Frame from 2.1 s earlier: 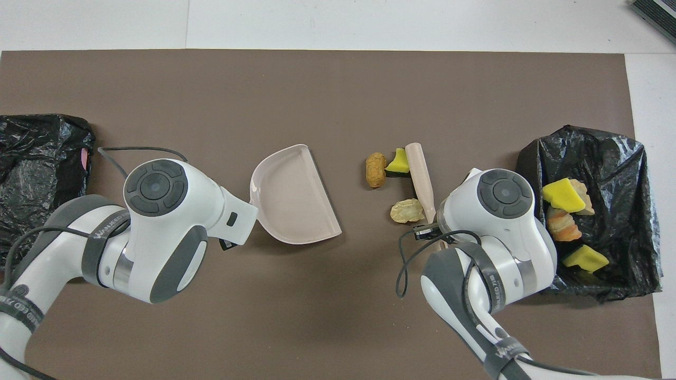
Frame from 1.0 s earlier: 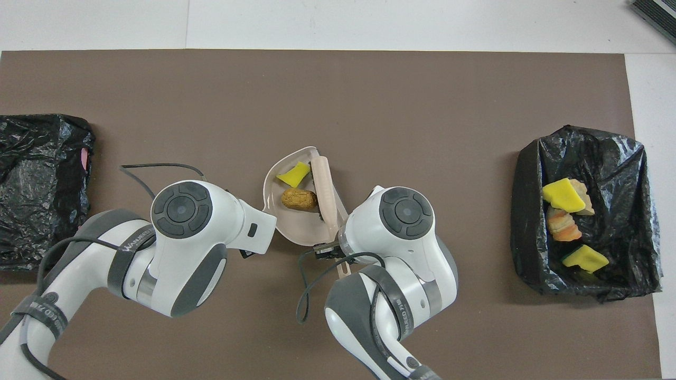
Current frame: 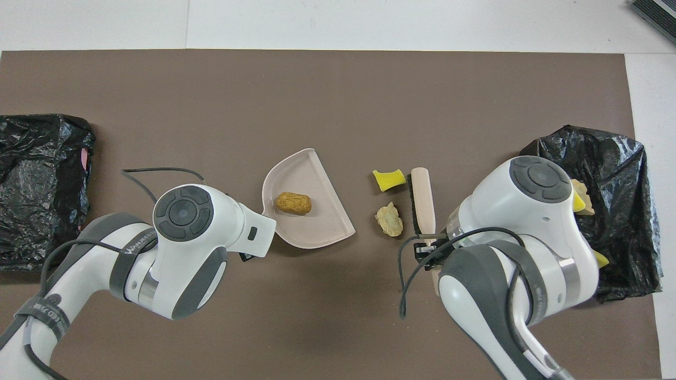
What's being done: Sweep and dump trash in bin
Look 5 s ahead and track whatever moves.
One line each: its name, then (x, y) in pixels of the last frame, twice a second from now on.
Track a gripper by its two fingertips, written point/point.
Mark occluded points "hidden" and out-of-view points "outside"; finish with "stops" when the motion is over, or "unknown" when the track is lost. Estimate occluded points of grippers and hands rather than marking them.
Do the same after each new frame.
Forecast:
beige hand brush: (428, 229) (434, 244) (398, 239) (338, 235) (345, 229) (379, 215) (353, 217) (324, 216) (332, 226) (335, 247) (339, 246)
yellow sponge piece: (389, 179) (407, 180) (398, 164) (353, 184) (353, 183) (348, 182) (327, 182) (295, 183) (302, 191) (310, 205) (317, 204)
striped bread piece: (389, 220) (388, 220) (374, 218) (318, 213) (316, 214) (316, 214) (315, 215) (306, 221) (306, 220) (304, 226) (305, 228)
robot's right gripper: (439, 265)/(427, 265) (442, 279)/(430, 278) (405, 274)/(393, 274) (345, 271)/(333, 271) (361, 266)/(349, 268) (399, 245)/(388, 249) (372, 253)/(362, 257) (345, 253)/(334, 257) (356, 262)/(344, 266) (351, 292)/(340, 297) (360, 285)/(348, 289)

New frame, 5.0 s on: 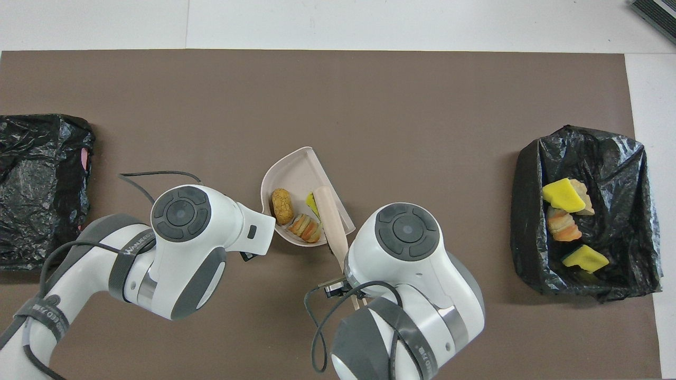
beige dustpan: (297, 201) (296, 199) (287, 192) (240, 165) (162, 136) (64, 128) (6, 161) (6, 194) (1, 196) hidden hidden
beige hand brush: (339, 246) (342, 239) (360, 240) (347, 254) (319, 285) (304, 307) (300, 316) stops
brown nugget: (281, 206) (281, 205) (272, 198) (226, 174) (150, 146) (55, 142) hidden hidden hidden hidden (26, 168)
yellow sponge piece: (317, 204) (321, 209) (317, 203) (273, 173) (201, 137) (109, 125) (16, 164) (2, 195) (13, 217) (20, 220) (27, 217)
striped bread piece: (305, 228) (305, 227) (298, 219) (256, 191) (187, 159) (97, 151) (8, 185) hidden (2, 240) (5, 236) (10, 232)
robot's left gripper: (248, 235)/(242, 223) (248, 234)/(241, 222) (241, 229)/(234, 218) (196, 204)/(186, 193) (118, 189)/(105, 179) (18, 189)/(3, 181) outside outside outside outside outside
robot's right gripper: (360, 286)/(348, 290) (363, 281)/(350, 285) (372, 283)/(359, 284) (360, 287)/(347, 288) (328, 320)/(315, 321) (312, 344)/(299, 345) (314, 353)/(291, 355) (336, 330)/(290, 332) (376, 280)/(326, 287) (464, 215)/(416, 234) (541, 185)/(494, 206)

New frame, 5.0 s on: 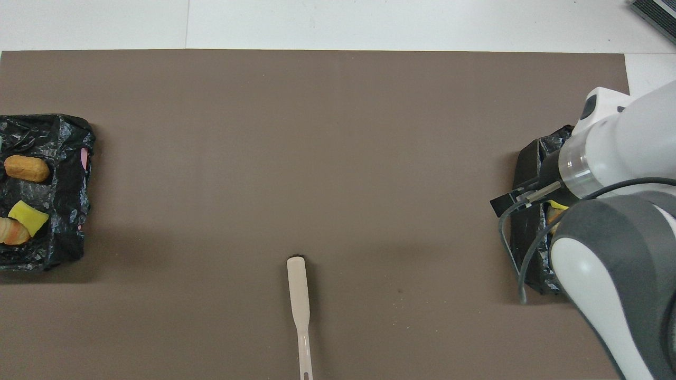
beige dustpan: hidden hidden (12, 149) (74, 139) (180, 144) (260, 137) (310, 156) (312, 157) (310, 160) stops
robot's left gripper: outside outside outside outside (144, 200)/(127, 192) (248, 194)/(233, 191) (308, 207)/(294, 206) (310, 206)/(297, 205) (311, 206)/(298, 205) (323, 202)/(287, 204) (296, 181)/(256, 187)
robot's right gripper: (548, 183)/(501, 204) (611, 174)/(559, 188) (622, 182)/(567, 183) (637, 194)/(580, 192) stops

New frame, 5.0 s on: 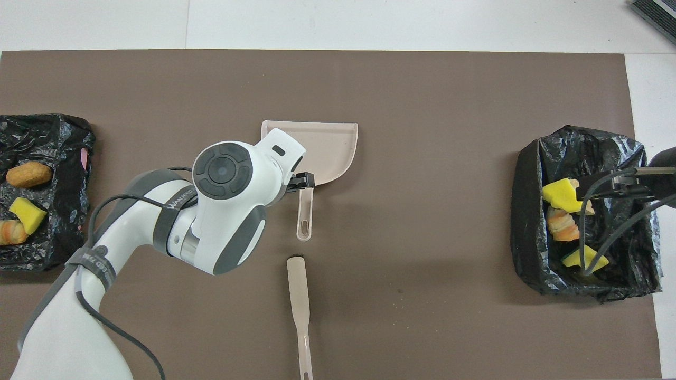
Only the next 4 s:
robot's left gripper: (299, 183)/(259, 188) (217, 179)/(172, 181) (134, 197)/(83, 195) (56, 186)/outside (32, 184)/outside stops

